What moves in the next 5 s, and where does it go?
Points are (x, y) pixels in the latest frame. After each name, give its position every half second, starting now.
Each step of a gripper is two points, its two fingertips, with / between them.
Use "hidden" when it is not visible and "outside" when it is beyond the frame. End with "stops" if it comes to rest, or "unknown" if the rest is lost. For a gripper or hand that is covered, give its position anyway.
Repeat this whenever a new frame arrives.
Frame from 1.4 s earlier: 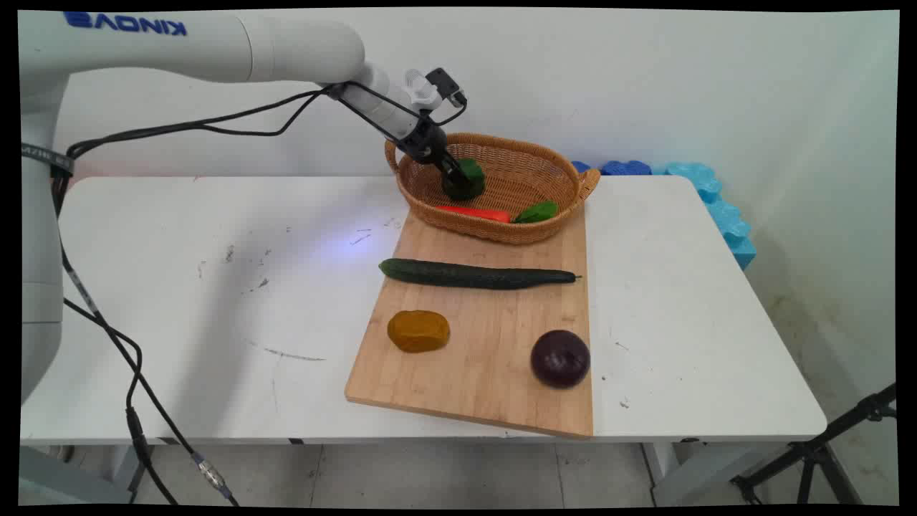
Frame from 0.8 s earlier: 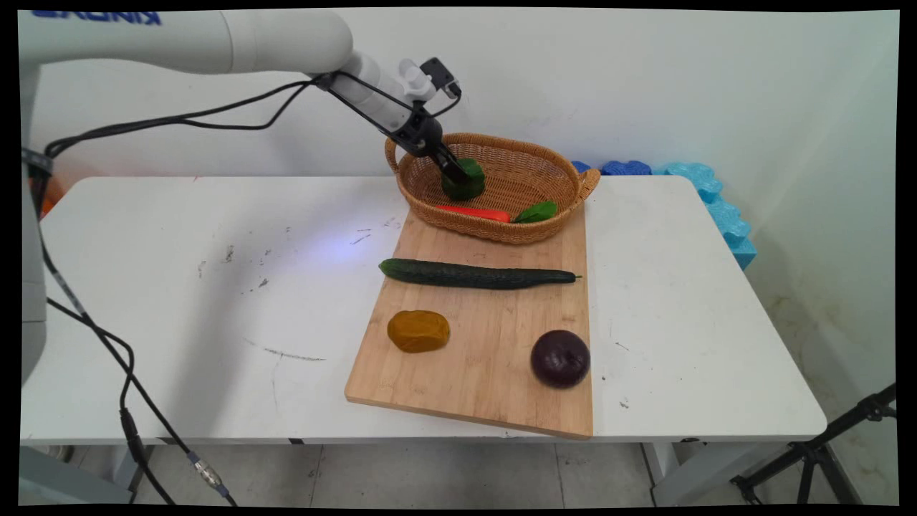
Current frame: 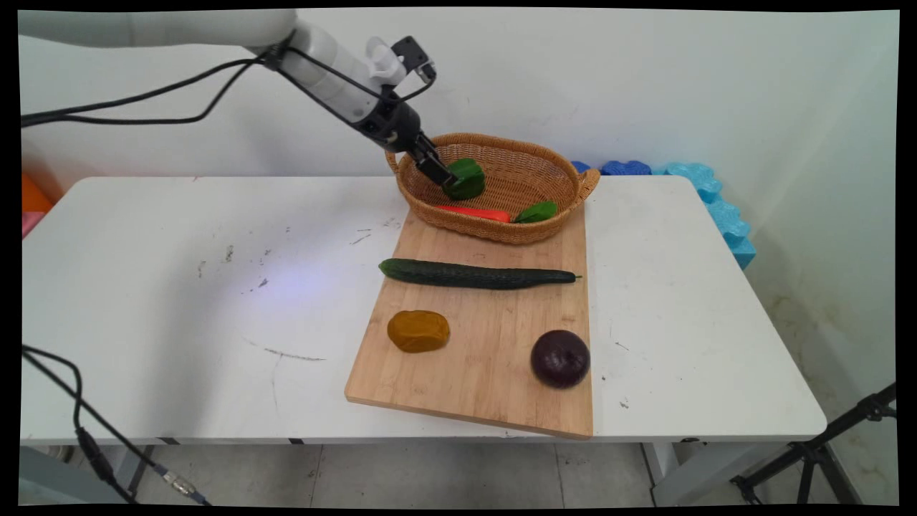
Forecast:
yellow-brown potato: (418, 331) (418, 331) (418, 331) (418, 331) (420, 331) (421, 331) (427, 315) (442, 275) (457, 236) (474, 200) (490, 184)
black two-finger gripper: (454, 183)/(440, 152) (438, 225)/(426, 188) (421, 266)/(412, 224) (406, 305)/(399, 259) (411, 320)/(405, 280) (417, 335)/(412, 300) (426, 328)/(421, 297) (443, 288)/(436, 260) (460, 249)/(450, 222) (478, 212)/(468, 189) (496, 194)/(486, 174)

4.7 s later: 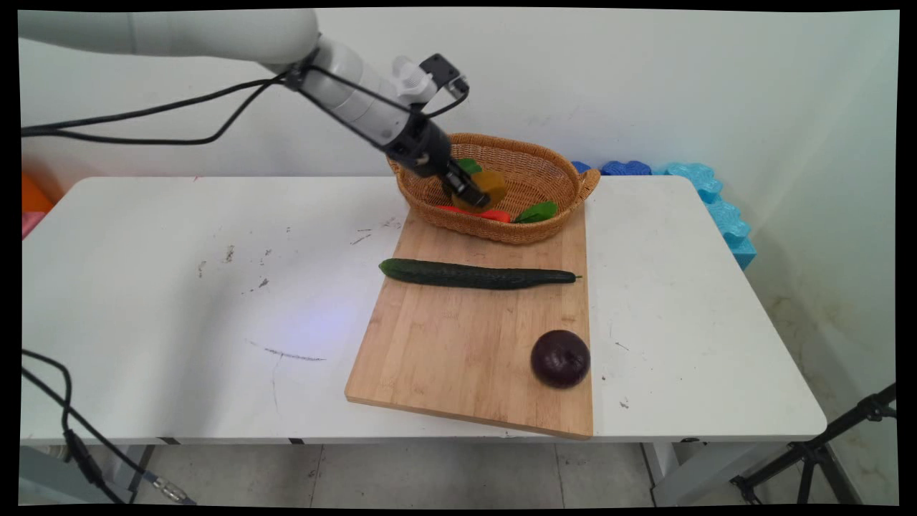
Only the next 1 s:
yellow-brown potato: (480, 189) (494, 182) (509, 175)
black two-finger gripper: (484, 201)/(474, 179) (501, 191)/(492, 172) (519, 181)/(510, 165)

